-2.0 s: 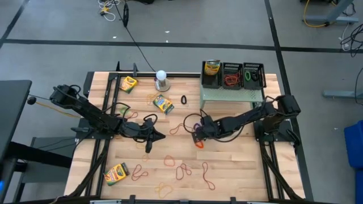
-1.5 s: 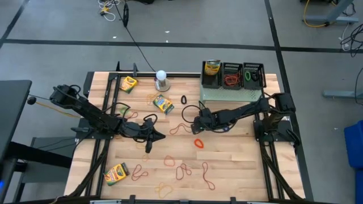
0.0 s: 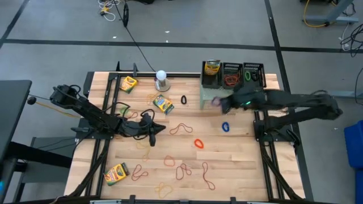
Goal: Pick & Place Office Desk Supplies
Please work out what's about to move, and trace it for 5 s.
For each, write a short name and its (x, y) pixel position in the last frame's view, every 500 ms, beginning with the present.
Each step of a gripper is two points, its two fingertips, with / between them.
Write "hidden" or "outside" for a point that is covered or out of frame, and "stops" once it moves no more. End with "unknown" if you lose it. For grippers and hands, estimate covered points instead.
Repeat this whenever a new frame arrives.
purple hair tie: (216, 101) hidden hidden hidden hidden (254, 84) stops
robot's left gripper: (166, 127)/(166, 127) (167, 116)/(167, 116) (168, 107)/(168, 107) (169, 106)/(169, 106) (169, 106)/(169, 106) stops
robot's right gripper: (220, 99)/(220, 98) (256, 73)/(256, 73) (258, 78)/(259, 78) (254, 76)/(260, 77) (237, 83)/(238, 83) (221, 112)/(222, 111) (203, 147)/(203, 147) (201, 172)/(202, 169) (187, 175)/(188, 170) (185, 171)/(186, 165) (187, 168)/(187, 168)

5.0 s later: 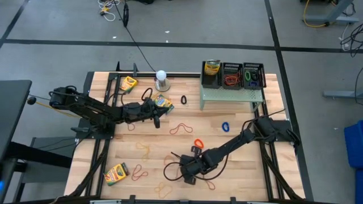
red rubber band: (183, 171) (182, 153) (182, 135) (202, 106) (230, 78) stops
robot's left gripper: (169, 109)/(169, 109) (170, 107)/(170, 107) (170, 107)/(170, 108) (171, 107)/(171, 107) (170, 105)/(170, 105) (170, 105)/(170, 105) (172, 101)/(172, 101) (171, 105)/(171, 105) (156, 122)/(156, 122) (145, 142)/(144, 146) (145, 143)/(144, 148)
robot's right gripper: (187, 168)/(187, 168) (192, 168)/(192, 168) (197, 149)/(197, 149) (216, 88)/(216, 88) (241, 57)/(241, 57) (237, 67)/(237, 67) (234, 67)/(239, 66) (231, 72)/(231, 72) (219, 95)/(220, 95) stops

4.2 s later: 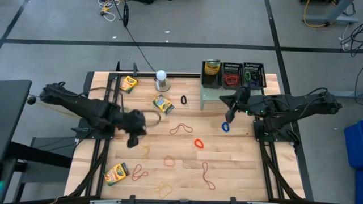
yellow rubber band: (143, 151) (143, 151) (143, 151) (143, 151) (146, 148) (157, 132) (175, 111) (179, 111) (183, 110) stops
robot's left gripper: (146, 133)/(146, 135) (146, 142)/(145, 148) (147, 145)/(146, 151) (149, 147)/(148, 150) (147, 146)/(147, 146) (162, 125)/(162, 125) (177, 109)/(177, 109) (182, 110)/(182, 110) (184, 108)/(184, 108) (184, 105)/(184, 106) (184, 104)/(184, 106)
robot's right gripper: (219, 97)/(220, 97) (220, 97)/(220, 97) (220, 97)/(220, 97) (220, 97)/(220, 96) (220, 97)/(220, 96) (213, 104)/(214, 104) (196, 117)/(197, 113) (184, 117)/(186, 112) (180, 113)/(182, 109) (180, 111)/(181, 109) (180, 110)/(181, 109)

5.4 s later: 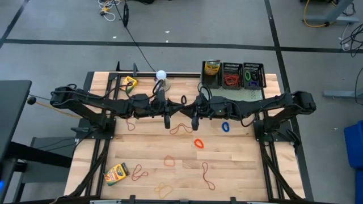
yellow rubber band: (185, 109) (182, 132) (178, 135) hidden hidden (176, 130) (196, 95) (220, 67) (229, 74) (231, 75) (232, 75)
robot's left gripper: (184, 106)/(184, 106) (172, 110)/(172, 110) (167, 108)/(168, 108) (167, 108)/(168, 108) (167, 106)/(167, 107) (166, 104)/(166, 104) stops
robot's right gripper: (180, 111)/(181, 109) (186, 128)/(186, 126) (178, 139)/(179, 134) (177, 136)/(178, 132) (177, 135)/(177, 135) (178, 125)/(178, 125) (196, 87)/(196, 87) (232, 56)/(232, 56) (237, 66)/(237, 66) (234, 67)/(239, 67) (220, 75)/(224, 73)

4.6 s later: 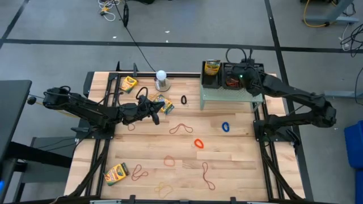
light green hair tie: hidden hidden hidden hidden (124, 111) (124, 111) (124, 111) hidden hidden (168, 129) (188, 141)
robot's left gripper: (165, 103)/(165, 103) (165, 103)/(165, 103) (165, 103)/(165, 103) (166, 105)/(166, 106) (164, 100)/(164, 100) (139, 104)/(139, 105) (126, 108)/(130, 108) (127, 110)/(130, 110) (152, 107)/(152, 107) (170, 128)/(170, 129) (184, 141)/(184, 142)
robot's right gripper: (234, 65)/(240, 65) (219, 81)/(221, 80) (212, 102)/(213, 100) (199, 112)/(199, 112) (196, 110)/(197, 109) (200, 107)/(200, 107) (200, 106)/(200, 106) (200, 106)/(200, 105) (200, 107)/(200, 106) (200, 107)/(200, 107) (199, 111)/(199, 111)

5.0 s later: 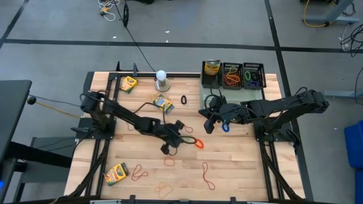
light green hair tie: (188, 141) (186, 143) (186, 143) (186, 143) (186, 143) (185, 143) (204, 96) (244, 79) hidden hidden (254, 79)
robot's left gripper: (184, 141)/(184, 142) (182, 139)/(180, 143) (172, 133)/(172, 133) (165, 121)/(165, 121) (165, 116)/(165, 116) stops
robot's right gripper: (199, 111)/(199, 111) (199, 113)/(199, 112) (196, 122)/(196, 122) (191, 138)/(192, 137) (187, 142)/(189, 139) (186, 140)/(186, 139) (205, 115)/(205, 115) (247, 80)/(248, 80) (259, 75)/(260, 75) (258, 77)/(263, 77) (250, 71)/(251, 71)

